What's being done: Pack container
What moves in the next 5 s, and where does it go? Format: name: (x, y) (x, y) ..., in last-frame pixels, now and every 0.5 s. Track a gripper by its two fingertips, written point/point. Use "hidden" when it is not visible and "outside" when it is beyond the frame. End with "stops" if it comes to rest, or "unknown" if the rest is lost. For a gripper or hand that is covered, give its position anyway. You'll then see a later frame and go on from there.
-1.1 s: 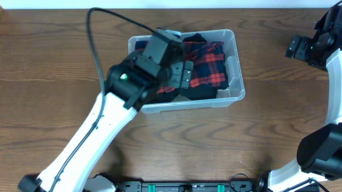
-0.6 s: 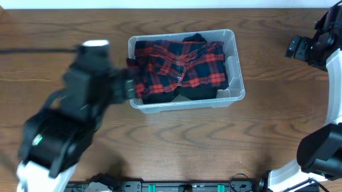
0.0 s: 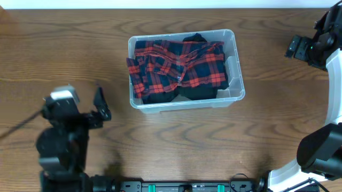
robot's left gripper: (65, 92)/(101, 88) (90, 103)/(120, 104) (92, 105)/(121, 106) (93, 108)/(121, 108) stops
robot's right gripper: (291, 51)/(319, 61) (291, 51)/(319, 61) (291, 51)/(320, 61) (291, 51)/(320, 61) (291, 51)/(319, 61) (291, 51)/(319, 61) (288, 38)/(322, 46) (273, 58)/(309, 61) (254, 96)/(286, 92) (250, 104)/(280, 101) (247, 107)/(277, 105)

